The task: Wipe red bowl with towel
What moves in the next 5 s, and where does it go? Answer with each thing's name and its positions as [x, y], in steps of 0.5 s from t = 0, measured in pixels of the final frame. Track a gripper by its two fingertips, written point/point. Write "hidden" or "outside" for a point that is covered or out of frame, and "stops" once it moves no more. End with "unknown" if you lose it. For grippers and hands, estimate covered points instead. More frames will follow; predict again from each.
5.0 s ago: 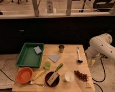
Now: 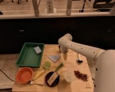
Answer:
robot's right gripper: [65, 60]/[61, 51] [64, 60]/[60, 51] [63, 60]/[59, 51] [63, 60]/[58, 52] [63, 61]/[57, 52] [62, 61]/[57, 53] [62, 61]/[56, 53] [62, 61]/[56, 54] [62, 61]/[55, 54] stops

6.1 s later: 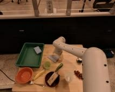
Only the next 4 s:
gray towel: [54, 58] [54, 58] [54, 57] [54, 57] [54, 57] [54, 56] [54, 56] stops
robot's right gripper: [61, 60]/[53, 54] [59, 60]/[52, 56] [56, 59]/[54, 58] [56, 58]/[55, 58] [56, 57]/[55, 56] [56, 55]/[55, 55] [56, 55]/[55, 55] [55, 56]/[55, 56] [55, 57]/[54, 57]

